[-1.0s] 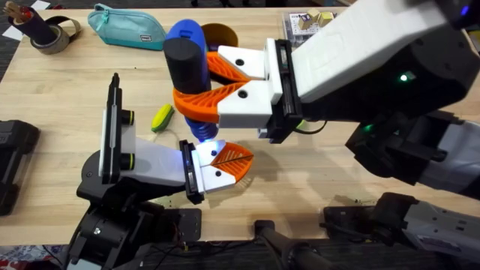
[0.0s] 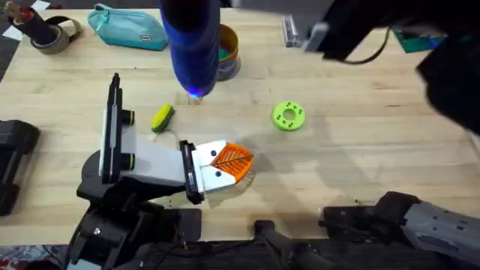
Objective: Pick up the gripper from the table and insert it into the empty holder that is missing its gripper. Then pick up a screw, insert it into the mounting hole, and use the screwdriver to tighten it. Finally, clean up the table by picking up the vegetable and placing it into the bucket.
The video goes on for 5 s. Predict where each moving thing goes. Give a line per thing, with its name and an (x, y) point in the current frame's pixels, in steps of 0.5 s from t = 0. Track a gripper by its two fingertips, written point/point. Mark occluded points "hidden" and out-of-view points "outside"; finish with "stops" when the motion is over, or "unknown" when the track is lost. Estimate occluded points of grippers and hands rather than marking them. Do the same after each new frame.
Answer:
blue and black electric screwdriver: (191, 34) (193, 40) (199, 55) (197, 66) (193, 80) (192, 89) (192, 88) (192, 89) (192, 90) stops
robot's right gripper: outside outside (166, 15)/(165, 13) (179, 76)/(179, 75) (176, 101)/(175, 100) (181, 104)/(181, 103) stops

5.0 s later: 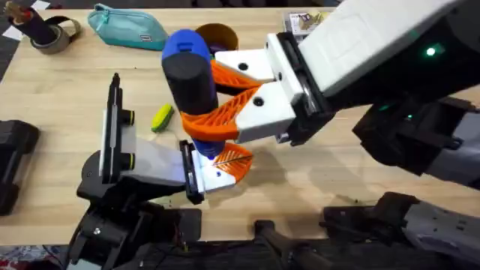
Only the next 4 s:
blue and black electric screwdriver: (194, 92) (192, 93) (193, 92) (199, 59) (206, 45) (215, 42) (231, 43) (250, 48) (270, 52)
robot's right gripper: (183, 104)/(183, 104) (181, 105)/(181, 104) (182, 102)/(181, 101) outside outside (199, 39)/(199, 38) stops

